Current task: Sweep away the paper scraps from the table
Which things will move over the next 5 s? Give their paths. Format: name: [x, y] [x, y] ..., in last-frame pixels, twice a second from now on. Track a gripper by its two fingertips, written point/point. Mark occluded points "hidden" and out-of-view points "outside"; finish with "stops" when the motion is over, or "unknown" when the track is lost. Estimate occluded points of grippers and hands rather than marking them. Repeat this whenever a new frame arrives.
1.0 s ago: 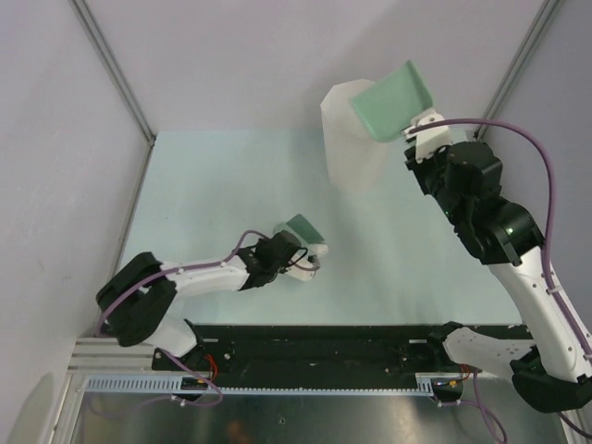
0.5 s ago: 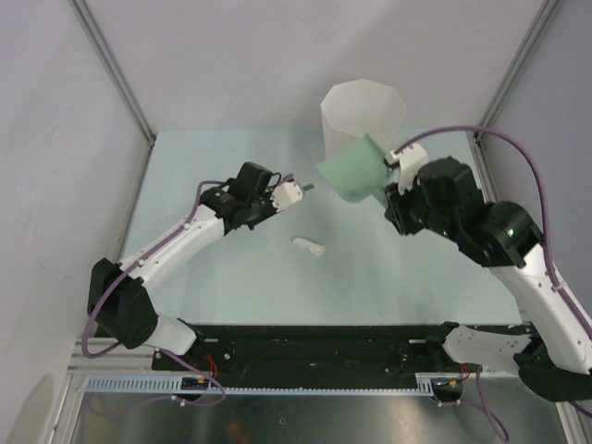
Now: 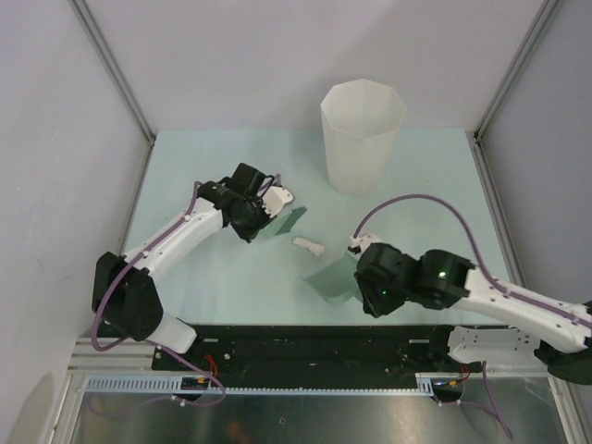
green dustpan: [338, 282] [326, 276] [323, 272] [321, 267] [307, 202] [365, 87] [382, 72] [392, 62] [362, 70] [295, 146] [289, 213]
green hand brush: [279, 225] [285, 233] [291, 237] [267, 217] [239, 221] [239, 223] [239, 223] [239, 223] [237, 219] [233, 207] [230, 204]
white paper scrap: [309, 246] [310, 246] [323, 256] [332, 263] [308, 203] [351, 98] hidden hidden hidden hidden hidden
robot's left gripper: [255, 236]/[255, 236] [259, 244]/[259, 244] [280, 270]/[280, 270] [241, 235]/[241, 235] [214, 239]/[214, 239] [214, 245]/[214, 245] [214, 244]/[214, 244] [213, 244]/[213, 244] [214, 244]/[214, 244] [210, 231]/[210, 231] [207, 229]/[207, 229]
robot's right gripper: [367, 308]/[374, 304] [355, 307]/[361, 304] [353, 302]/[359, 298] [352, 299]/[358, 295] [336, 242]/[343, 238] [383, 135]/[392, 131] [410, 110]/[414, 103] [432, 99]/[434, 92] [393, 88]/[401, 81] [314, 188]/[321, 184] [310, 248]/[316, 246]

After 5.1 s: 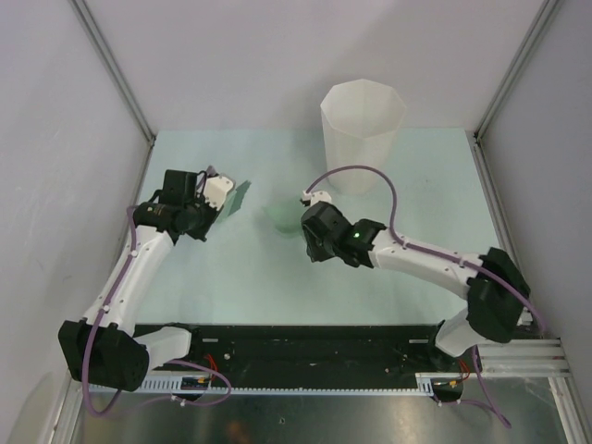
green dustpan: [290, 219] [290, 238] stops
green hand brush: [229, 203] [228, 203] [242, 208] [271, 222] [293, 236] stops
robot's left gripper: [207, 228]/[207, 228] [206, 228]/[206, 228] [219, 229]/[219, 229] [257, 226]/[257, 226] [275, 239]/[277, 263] [292, 248]/[296, 282] [265, 226]/[275, 251] [207, 221]/[228, 230] [182, 225]/[211, 226] [189, 218]/[220, 220] [195, 214]/[225, 217]
robot's right gripper: [310, 251]/[317, 249] [308, 266]/[316, 263] [295, 257]/[325, 246] [354, 232]/[388, 229] [373, 231]/[407, 232] [344, 235]/[372, 227] [364, 217]/[383, 220] [442, 217]/[454, 237] [423, 212]/[450, 223] [417, 224]/[447, 230] [410, 216]/[439, 219]

